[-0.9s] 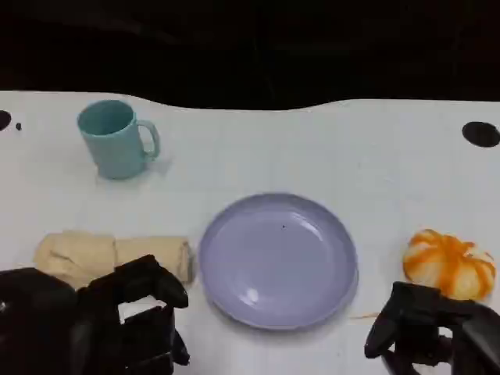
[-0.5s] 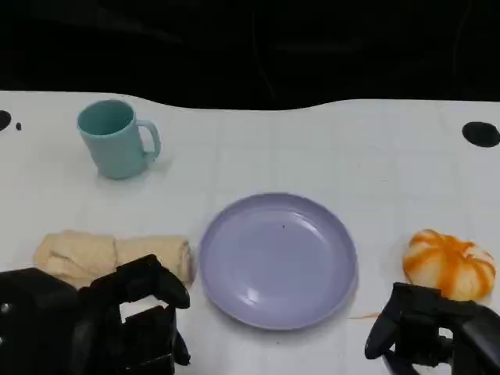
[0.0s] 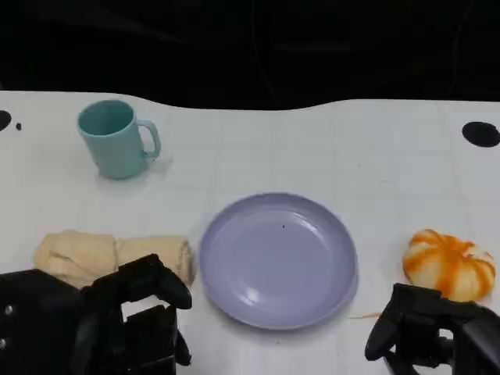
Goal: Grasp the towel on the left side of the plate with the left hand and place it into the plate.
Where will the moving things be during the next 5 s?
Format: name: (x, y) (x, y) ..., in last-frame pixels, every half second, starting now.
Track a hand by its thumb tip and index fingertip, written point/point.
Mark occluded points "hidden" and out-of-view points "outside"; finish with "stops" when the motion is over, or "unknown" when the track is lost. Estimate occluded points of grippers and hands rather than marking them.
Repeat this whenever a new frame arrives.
rolled beige towel: (113, 260) (113, 260) (113, 260) (113, 262) (112, 259) (110, 255) (110, 251) (109, 248) (125, 236) (152, 219) (179, 203)
left black robot hand: (172, 307)/(188, 305) (171, 299)/(190, 290) (184, 279)/(197, 224) (167, 287)/(188, 207) (144, 289)/(160, 218) (121, 287)/(128, 232) (121, 277)/(130, 227) (121, 267)/(133, 222) (135, 255)/(148, 207) (159, 241)/(171, 186) (183, 227)/(195, 164)

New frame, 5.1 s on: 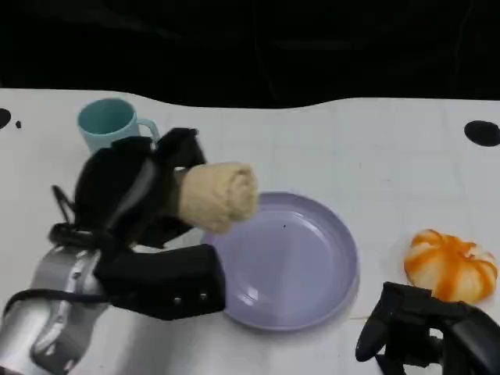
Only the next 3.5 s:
rolled beige towel: (184, 199) (252, 215) (259, 267) stops
left black robot hand: (187, 224)/(199, 160) (252, 245)/(272, 180) (261, 272)/(287, 198) (256, 268)/(285, 181) (222, 265)/(242, 180) (162, 243)/(192, 232) (162, 291)/(177, 286) (165, 295)/(179, 289)
right black robot hand: (379, 357)/(361, 358) (379, 359)/(361, 359) (377, 357)/(359, 359) (375, 357)/(357, 359) (373, 355)/(356, 357) (372, 354)/(355, 355) (380, 351)/(363, 352) (385, 350)/(370, 351)

